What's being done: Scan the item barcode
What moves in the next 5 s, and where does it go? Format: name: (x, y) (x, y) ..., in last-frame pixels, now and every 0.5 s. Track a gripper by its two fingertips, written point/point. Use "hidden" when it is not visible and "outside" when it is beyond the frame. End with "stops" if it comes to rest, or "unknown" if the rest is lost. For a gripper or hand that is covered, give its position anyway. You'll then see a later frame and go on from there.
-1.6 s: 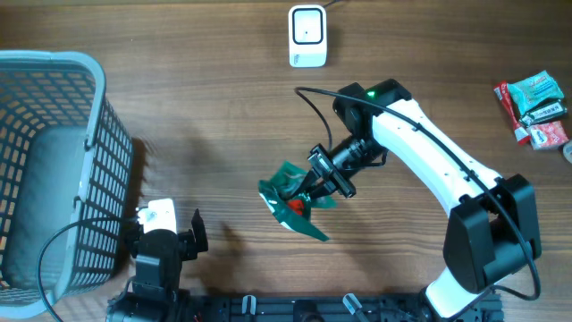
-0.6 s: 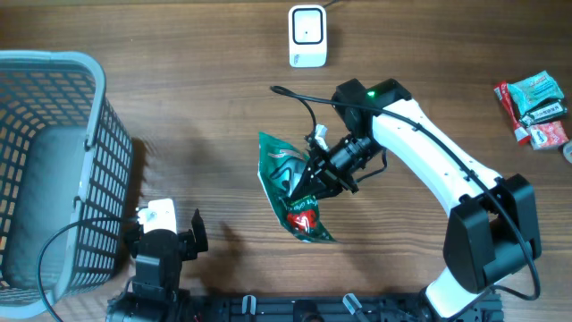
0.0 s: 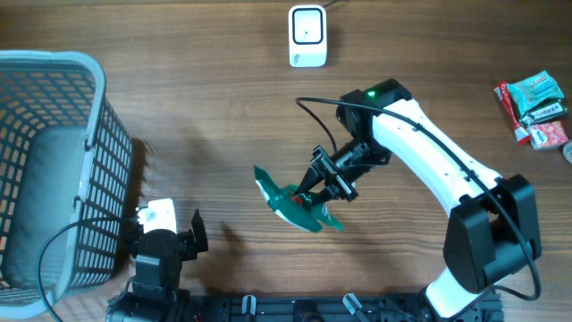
green 3M gloves packet: (297, 202) (296, 173) (295, 143) (295, 120) (295, 120) (296, 118) (298, 113) (300, 108) (300, 110) (299, 126) (303, 122)
robot's right gripper: (291, 203)/(296, 210) (286, 188)/(288, 190) (339, 102)/(341, 144) (361, 103)/(373, 140) (277, 142)/(312, 132) (291, 153)/(321, 128) (309, 144)/(309, 144) (288, 169)/(317, 148) (298, 149)/(325, 122) (308, 174)/(308, 174) (295, 149)/(295, 150)

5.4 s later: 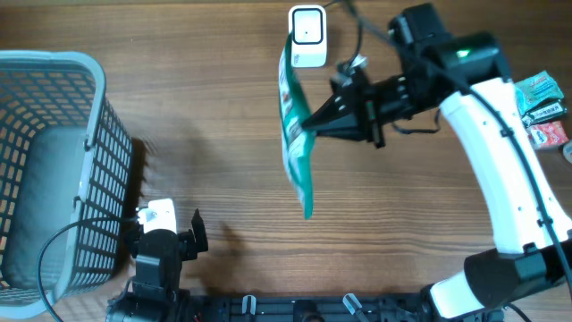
green 3M gloves packet: (296, 127) (346, 67) (401, 68) (404, 42) (335, 18) (296, 11) (297, 9) (295, 12) (293, 14) (336, 36) (447, 84)
robot's right gripper: (307, 124)/(308, 125) (358, 85)/(357, 85) (408, 85)/(408, 85) (419, 79)/(420, 79) (328, 15)/(328, 15) (287, 11)/(288, 11) (289, 23)/(290, 23) (291, 33)/(292, 33) (289, 26)/(289, 26) (291, 34)/(292, 33) (461, 73)/(462, 74)

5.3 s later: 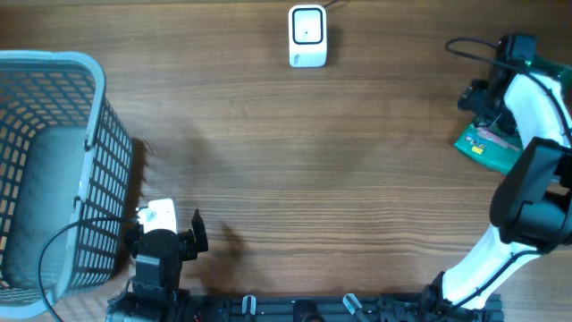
green 3M gloves packet: (513, 114) (500, 119) stops
robot's left gripper: (149, 219)/(195, 213) (149, 219)/(195, 213) (149, 219)/(195, 213) (149, 219)/(195, 213) (149, 219)/(195, 213) (149, 219)/(195, 213) (149, 219)/(195, 213) (149, 219)/(195, 213) (144, 217)/(190, 209) (137, 170)/(185, 163) (148, 171)/(196, 170)
robot's right gripper: (469, 107)/(499, 123) (470, 51)/(522, 66) (499, 159)/(563, 158) (478, 188)/(549, 170) (434, 159)/(481, 150) (413, 164)/(452, 164) stops

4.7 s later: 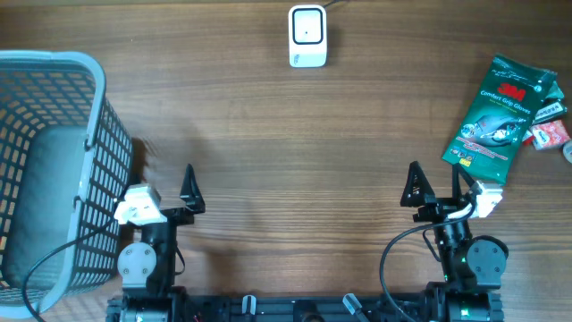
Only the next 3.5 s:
robot's left gripper: (139, 173)/(186, 166) (150, 171)/(198, 171) stops
robot's right gripper: (414, 163)/(453, 164) (414, 163)/(453, 164) (414, 163)/(453, 164) (419, 162)/(459, 165) (415, 165)/(466, 162) stops

